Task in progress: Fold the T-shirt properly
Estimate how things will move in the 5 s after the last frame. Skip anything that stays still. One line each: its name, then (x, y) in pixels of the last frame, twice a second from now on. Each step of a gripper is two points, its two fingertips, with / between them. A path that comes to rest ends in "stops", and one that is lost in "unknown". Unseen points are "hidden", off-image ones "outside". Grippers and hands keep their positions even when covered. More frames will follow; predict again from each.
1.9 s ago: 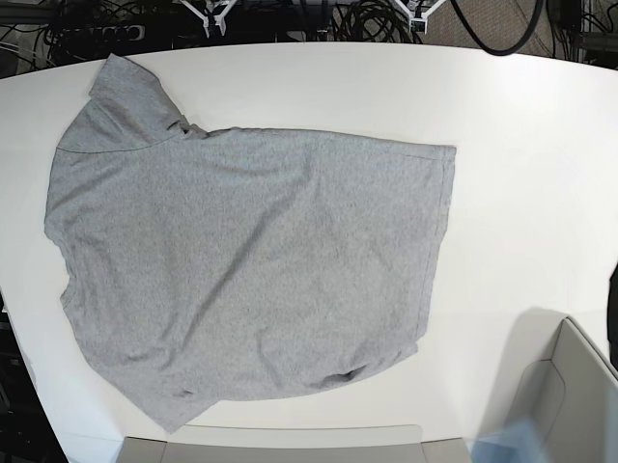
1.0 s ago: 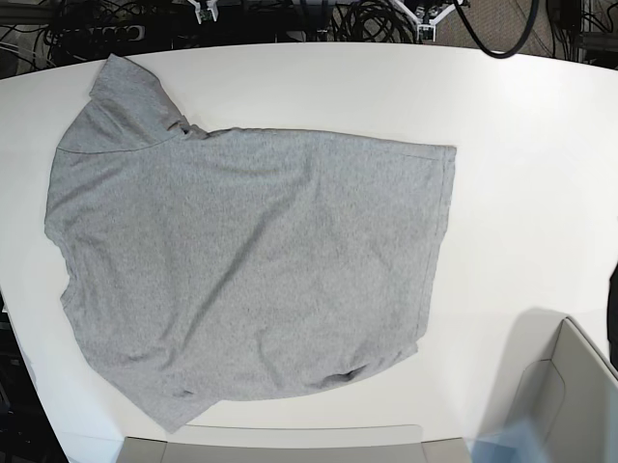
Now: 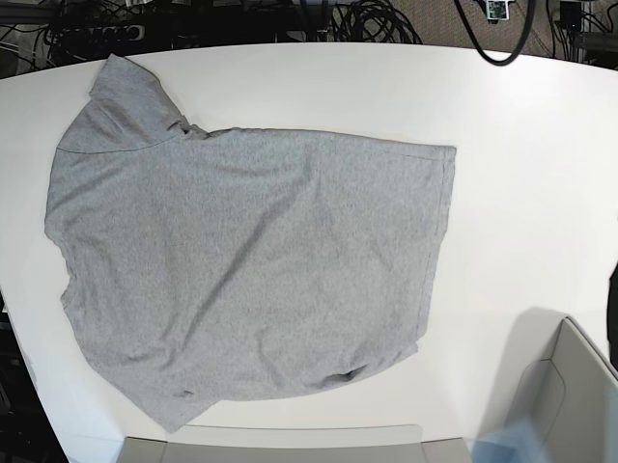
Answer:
robot's left gripper: (484, 3)/(484, 3) (520, 36)/(520, 36) (503, 110)/(502, 110) (460, 125)/(459, 125) (451, 124)/(450, 124) (445, 123)/(445, 123) (445, 120)/(444, 120) (449, 153)/(427, 153) (468, 159)/(454, 165) (438, 155)/(424, 159) (424, 152)/(423, 153)
robot's right gripper: outside (136, 63)/(135, 63) (122, 128)/(122, 128) (102, 124)/(93, 120) (106, 84)/(93, 83) (82, 82)/(70, 79) (114, 94)/(102, 92) (117, 95)/(105, 93) (110, 93)/(99, 91) (106, 92)/(94, 90) (102, 97)/(101, 97)

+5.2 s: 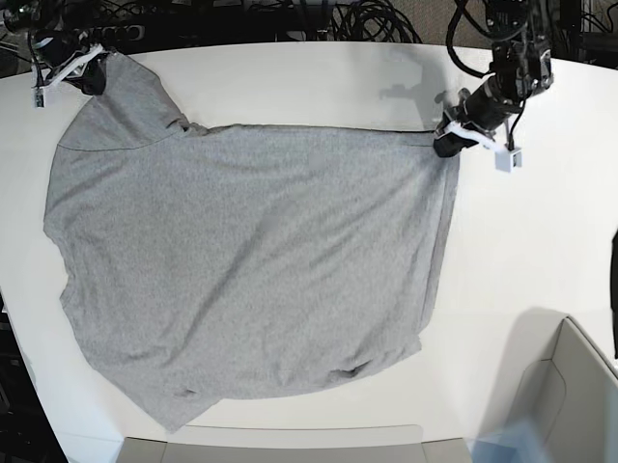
grey T-shirt: (238, 250) (261, 227) (264, 238) (264, 251) (265, 258) stops
robot's left gripper: (435, 143)/(433, 144) (481, 119)/(480, 119) (474, 157)/(472, 157) (461, 184)/(460, 184) (462, 222)/(461, 223) (453, 242)/(452, 242) (466, 247)/(455, 250) (469, 211)/(457, 213) (488, 193)/(474, 194) (450, 186)/(436, 185) (442, 180)/(440, 180)
robot's right gripper: (96, 92)/(95, 92) (61, 93)/(60, 93) (70, 139)/(69, 139) (81, 188)/(80, 188) (94, 228)/(93, 228) (110, 253)/(109, 253) (107, 261)/(90, 265) (80, 194)/(64, 196) (78, 185)/(64, 183) (85, 184)/(71, 183) (86, 181)/(83, 181)

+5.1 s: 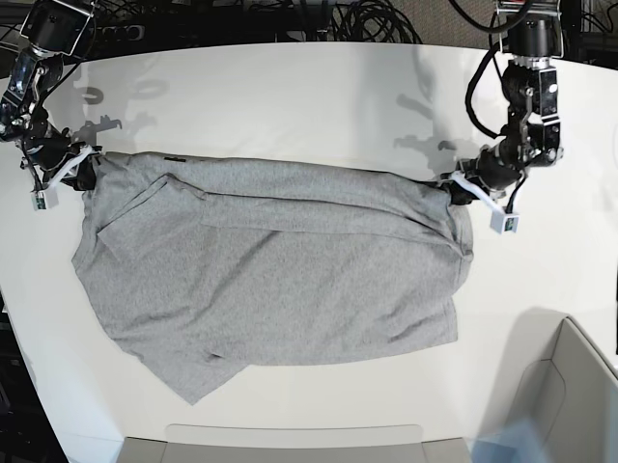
grey T-shirt: (265, 263) (290, 242) (298, 213) (303, 188) (300, 182) (300, 182) (302, 181) (304, 177) stops
robot's left gripper: (453, 174)/(451, 174) (497, 137)/(495, 137) (516, 86)/(514, 86) (534, 82)/(526, 80) (575, 104)/(564, 102) (571, 146)/(560, 144) (553, 142)/(542, 141) (555, 155)/(544, 154) (552, 153)/(541, 153) (544, 150)/(533, 150) (543, 150)/(532, 150)
robot's right gripper: (92, 180)/(89, 180) (111, 151)/(108, 152) (95, 112)/(92, 113) (103, 108)/(96, 111) (66, 130)/(55, 134) (98, 243)/(87, 247) (144, 243)/(137, 246) (134, 219)/(127, 223) (151, 300)/(145, 302) (155, 293)/(142, 297) (161, 292)/(149, 295)

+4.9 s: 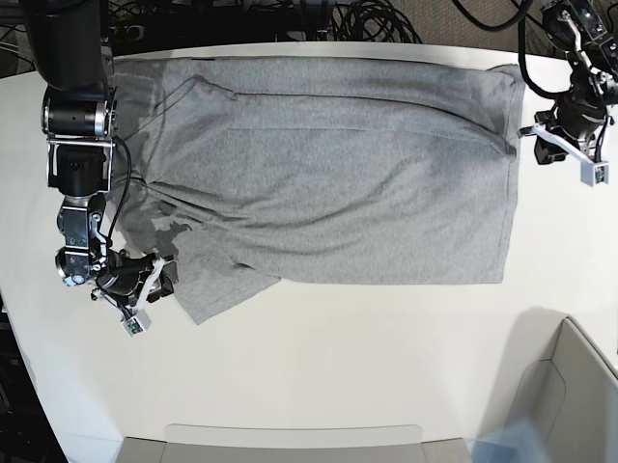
grey T-shirt: (306, 174) (306, 174) (307, 174) (308, 174) (308, 174) (308, 174) (309, 172) (310, 169) (312, 166) (311, 155) (309, 142)
robot's left gripper: (543, 150)/(532, 150) (543, 150)/(532, 150) (514, 211)/(501, 211) (506, 278)/(494, 281) (497, 266)/(483, 268) (485, 264)/(471, 266) (473, 263)/(472, 263) (493, 271)/(492, 271) (506, 244)/(505, 244) (501, 216)/(500, 216) (521, 202)/(520, 202)
robot's right gripper: (165, 291)/(154, 296) (169, 285)/(157, 288) (189, 284)/(178, 287) (184, 283)/(173, 285) (185, 283)/(173, 285) (185, 283)/(174, 286) (178, 285)/(178, 285) (172, 313)/(171, 313) (171, 287)/(171, 287) (145, 256)/(145, 256) (134, 227)/(134, 227)

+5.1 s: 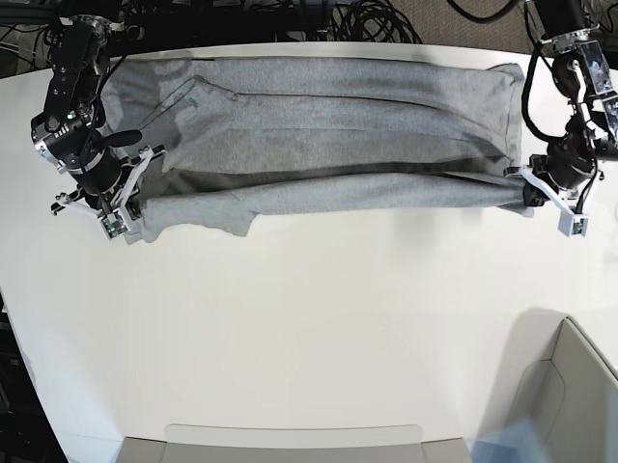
grey T-shirt: (309, 139) (307, 134) (305, 128) (304, 125) (304, 124) (304, 125) (301, 127) (312, 129) (340, 130) (338, 130) (319, 130)
robot's left gripper: (519, 194)/(518, 194) (516, 175)/(515, 175) (534, 157)/(533, 157) (521, 134)/(520, 133) (511, 121)/(503, 119) (512, 115)/(496, 116) (491, 127)/(475, 127) (498, 126)/(495, 125) (546, 122)/(543, 122) (548, 135)/(544, 134) (471, 125)/(467, 123)
robot's right gripper: (131, 217)/(130, 217) (119, 190)/(118, 190) (118, 162)/(117, 162) (120, 142)/(119, 142) (123, 129)/(116, 132) (127, 128)/(112, 133) stops

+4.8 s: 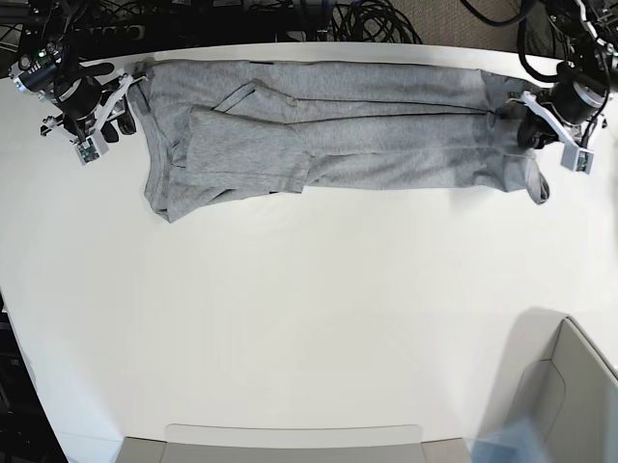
grey T-shirt: (333, 130) (297, 130) (290, 130) stops
robot's left gripper: (521, 133)/(517, 131) (406, 127)/(401, 125) (364, 125)/(360, 123) (342, 125)/(338, 123) (340, 130)/(326, 122) (361, 114)/(360, 113) (312, 109)/(312, 108) (315, 123)/(315, 123) (316, 116)/(316, 116) stops
robot's right gripper: (126, 132)/(112, 138) (126, 132)/(112, 138) (127, 132)/(112, 138) (127, 131)/(112, 137) (127, 132)/(112, 138) (125, 138)/(111, 144) (133, 149)/(119, 154) (141, 146)/(128, 150) (139, 144)/(129, 144) (187, 144)/(178, 146) (225, 157)/(215, 160)

